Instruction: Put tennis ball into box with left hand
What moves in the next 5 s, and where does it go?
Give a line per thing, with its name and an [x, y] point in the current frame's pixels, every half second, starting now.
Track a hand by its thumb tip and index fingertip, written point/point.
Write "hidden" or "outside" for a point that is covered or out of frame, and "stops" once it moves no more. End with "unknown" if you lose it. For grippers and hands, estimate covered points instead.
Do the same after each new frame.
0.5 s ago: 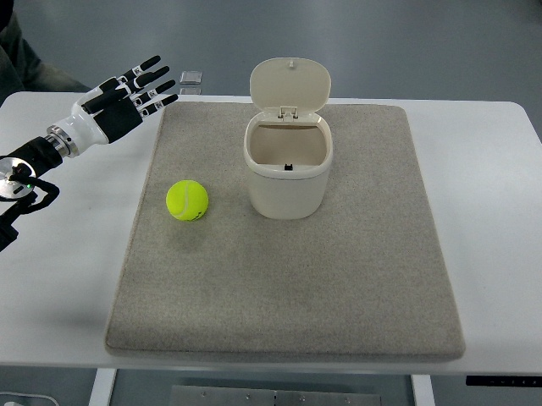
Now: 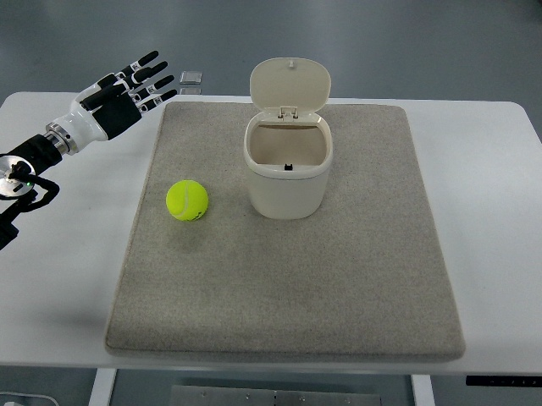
yellow tennis ball: [187, 200] [187, 200] [187, 200] [187, 200] [187, 200] [187, 200] [187, 200] [184, 195] [194, 162] [215, 133] [259, 135]
black and white robot hand: [124, 87]/[157, 52] [129, 100]/[151, 57] [135, 113]/[145, 62] [145, 144]/[162, 90] [159, 186]/[193, 134] [173, 228]/[224, 178] [173, 228]/[221, 188] [175, 218]/[210, 190] [182, 182]/[222, 161] [198, 151]/[245, 134] [242, 152]/[288, 137]

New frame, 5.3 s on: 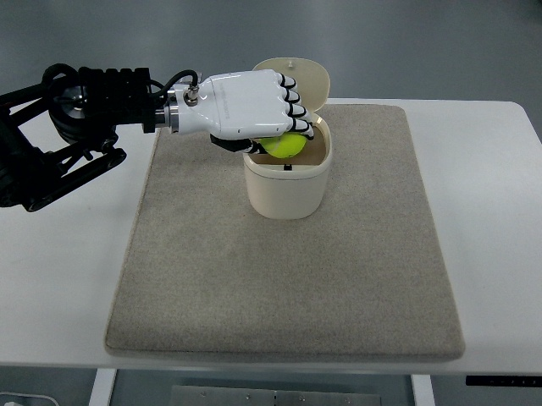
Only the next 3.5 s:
yellow tennis ball: [283, 135] [297, 154] [305, 165] stops
black and white robot hand: [266, 152]/[312, 138] [241, 168]/[307, 135] [209, 161]/[272, 98] [184, 121]/[213, 38] [169, 93]/[185, 32] [131, 80]/[164, 48] [126, 74]/[165, 52] [123, 79]/[163, 57]

